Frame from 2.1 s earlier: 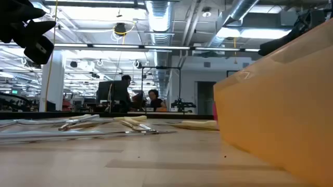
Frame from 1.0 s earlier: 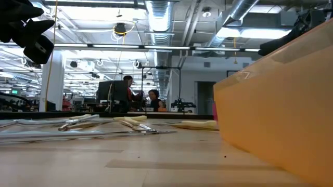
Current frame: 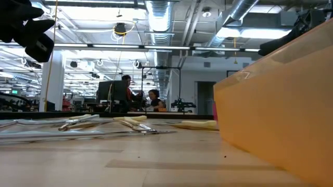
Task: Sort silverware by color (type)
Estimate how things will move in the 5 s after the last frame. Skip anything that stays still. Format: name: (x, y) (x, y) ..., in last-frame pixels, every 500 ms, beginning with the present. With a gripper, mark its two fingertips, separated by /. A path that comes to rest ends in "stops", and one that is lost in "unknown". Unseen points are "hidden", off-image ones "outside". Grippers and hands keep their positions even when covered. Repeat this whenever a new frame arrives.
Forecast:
robot's left gripper: (51, 22)/(43, 14) (63, 31)/(58, 25) (68, 36)/(64, 31) (73, 43)/(73, 38) (72, 17)/(72, 11) (71, 10)/(71, 5) (71, 11)/(71, 5) (71, 12)/(71, 6) (71, 14)/(71, 8) stops
robot's right gripper: (262, 51)/(261, 56) (262, 51)/(261, 56) (262, 50)/(261, 56) (261, 40)/(260, 47) (253, 21)/(253, 28) (209, 19)/(211, 25) (172, 59)/(178, 62) (186, 89)/(194, 91) (188, 106)/(199, 107) (187, 123)/(199, 123) (189, 126)/(200, 125)

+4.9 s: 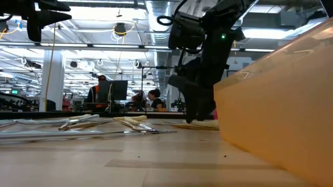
yellow-handled knife: (194, 123) (194, 123) (194, 123) (194, 123) (194, 123) (194, 123) (194, 123) (194, 123) (196, 123) (195, 119) (185, 98)
robot's right gripper: (189, 126)/(201, 125) (195, 127)/(201, 126) (196, 125)/(199, 125) (193, 109)/(193, 109) (187, 112)/(197, 113) (186, 111)/(200, 109) (190, 123)/(204, 123) (199, 132)/(212, 131) (208, 136)/(211, 135) (202, 129)/(206, 129) (186, 115)/(190, 115)

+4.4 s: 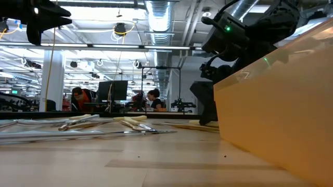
yellow-handled knife: (197, 123) (187, 102) (177, 81) (178, 61) (218, 44) (259, 27) (291, 14) hidden hidden hidden hidden
robot's right gripper: (204, 132)/(207, 131) (190, 119)/(194, 119) (174, 96)/(178, 97) (173, 58)/(178, 60) (220, 19)/(227, 25) outside outside outside outside outside outside

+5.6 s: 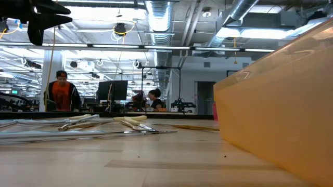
robot's right gripper: outside (184, 42)/(191, 48) (180, 88)/(188, 89) (181, 113)/(189, 114) (178, 116)/(186, 118) (177, 118)/(185, 119) (177, 117)/(185, 118) (173, 133)/(181, 132) (181, 135)/(184, 134) (182, 133)/(183, 133) (179, 116)/(179, 116)

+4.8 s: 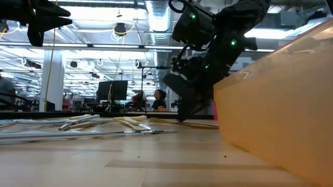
yellow-handled knife: (184, 124) (194, 125) (194, 125) (194, 125) (200, 123) (211, 117) (211, 95) (220, 81) hidden hidden hidden
robot's right gripper: (180, 124)/(180, 124) (179, 111)/(180, 111) (183, 124)/(192, 122) (195, 140)/(202, 139) (200, 141)/(201, 141) (195, 117)/(196, 117) (193, 95)/(194, 95) (222, 77)/(223, 77) (265, 76)/(266, 76) (311, 72)/(312, 72) outside

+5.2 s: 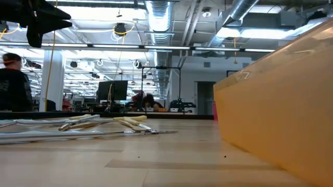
robot's right gripper: outside outside outside outside outside outside outside outside (279, 1)/(281, 6) (145, 1)/(146, 6) (95, 50)/(97, 52)

